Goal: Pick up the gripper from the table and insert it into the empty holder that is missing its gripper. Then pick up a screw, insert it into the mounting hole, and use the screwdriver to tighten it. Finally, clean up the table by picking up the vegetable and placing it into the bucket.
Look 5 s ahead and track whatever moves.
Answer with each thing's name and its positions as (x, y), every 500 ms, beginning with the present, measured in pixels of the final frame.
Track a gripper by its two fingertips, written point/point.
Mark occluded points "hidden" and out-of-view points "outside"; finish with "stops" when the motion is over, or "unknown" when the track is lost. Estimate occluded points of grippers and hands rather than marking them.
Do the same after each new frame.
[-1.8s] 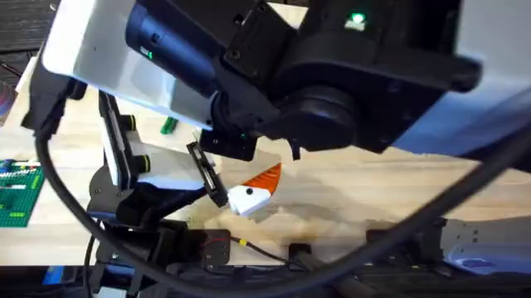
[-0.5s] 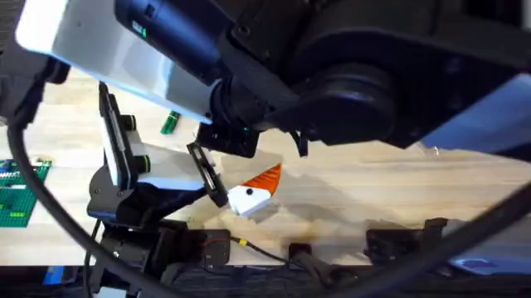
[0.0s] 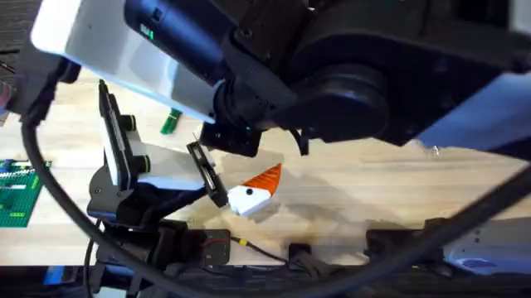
right gripper: (212, 124)/(217, 124) (211, 124)/(216, 124) (211, 123)/(216, 123) (211, 123)/(216, 123) (210, 124)/(215, 124) (212, 124)/(217, 124) (212, 125)/(217, 125) (212, 125)/(217, 125) (211, 126)/(219, 122) (209, 135)/(229, 113) (209, 126)/(242, 93)

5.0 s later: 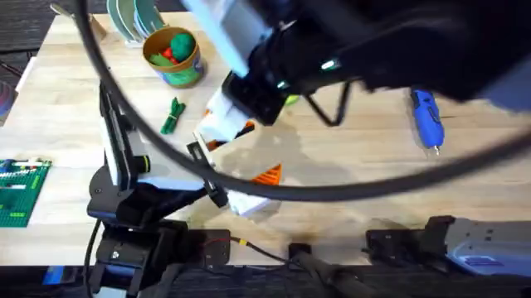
small black screw: hidden (213, 124) (213, 123) (214, 127) (227, 151) stops
left gripper: (254, 127)/(281, 164) (254, 127)/(281, 164) (254, 125)/(281, 166) (256, 127)/(280, 165) (266, 142)/(268, 145) stops
right gripper: (209, 126)/(242, 93) (265, 42)/(304, 17) outside (414, 17)/(474, 40) (429, 17)/(485, 45) (442, 70)/(495, 99) (438, 94)/(496, 111) (434, 103)/(491, 112) (421, 107)/(473, 109) (408, 106)/(457, 106) (396, 104)/(442, 103)

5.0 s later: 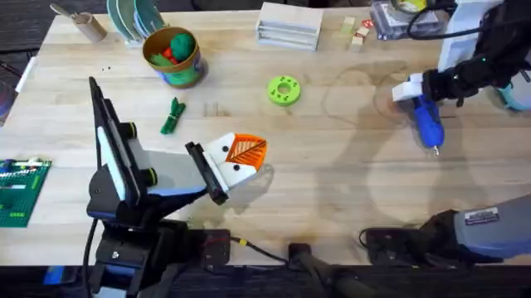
blue electric screwdriver: (426, 113) (426, 113) (424, 113) (422, 109) (448, 64) (472, 45) (384, 36) (323, 30) (269, 45) (209, 57) (199, 61)
right gripper: (396, 104)/(442, 103) (400, 103)/(436, 102) (406, 98)/(428, 98) (408, 91)/(432, 94) (439, 41)/(462, 46) (475, 14)/(499, 25) (381, 3)/(404, 9) (311, 0)/(336, 0) (249, 2)/(275, 0) (178, 21)/(202, 2) (166, 34)/(193, 9)

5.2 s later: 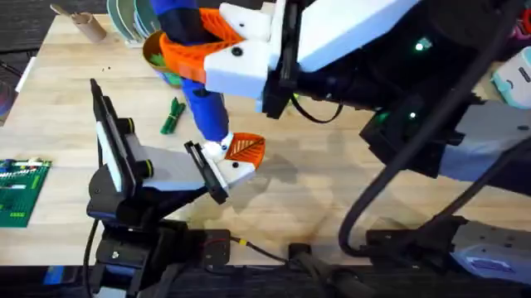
blue electric screwdriver: (195, 63) (195, 64) (195, 65) (222, 51) (257, 34) hidden hidden hidden (355, 73) stops
small black screw: (224, 147) (224, 147) (224, 147) (224, 147) (224, 147) (224, 147) (224, 147) (218, 136) (214, 131) (212, 128) (164, 116)
left gripper: (263, 137)/(265, 139) (263, 137)/(265, 139) (263, 137)/(265, 139) (263, 137)/(265, 139) (263, 137)/(265, 139) (263, 137)/(265, 139) (263, 137)/(265, 139) (257, 129)/(272, 150) (254, 126)/(276, 154) (252, 123)/(277, 156) (207, 105)/(250, 127)
right gripper: (161, 40)/(190, 12) (163, 44)/(190, 17) (163, 47)/(190, 20) (198, 30)/(223, 13) (240, 9)/(263, 4) (283, 24)/(299, 18) (326, 65)/(331, 48) (331, 90)/(338, 51) (318, 71)/(326, 40) (315, 43)/(320, 22) (316, 31)/(320, 9)

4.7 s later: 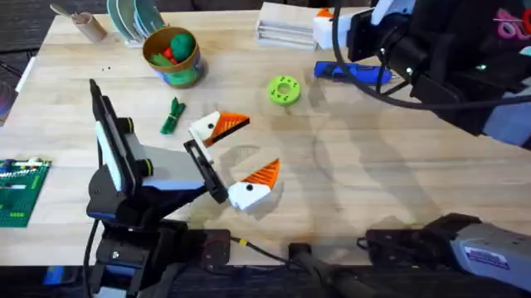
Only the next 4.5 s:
green toy vegetable bundle: (173, 116) (173, 116) (173, 116) (173, 116) (173, 116) (173, 116) (177, 117) (166, 105) (151, 59) (160, 44)
small black screw: (210, 126) (133, 110) hidden hidden hidden hidden hidden hidden hidden hidden
left gripper: (250, 120)/(279, 158) (178, 95)/(231, 107) (166, 86)/(209, 91) (149, 99)/(194, 104) (156, 109)/(201, 117) (163, 114)/(202, 123) (172, 113)/(187, 117) (163, 100)/(174, 102) (146, 55)/(157, 57) (144, 41)/(168, 37)

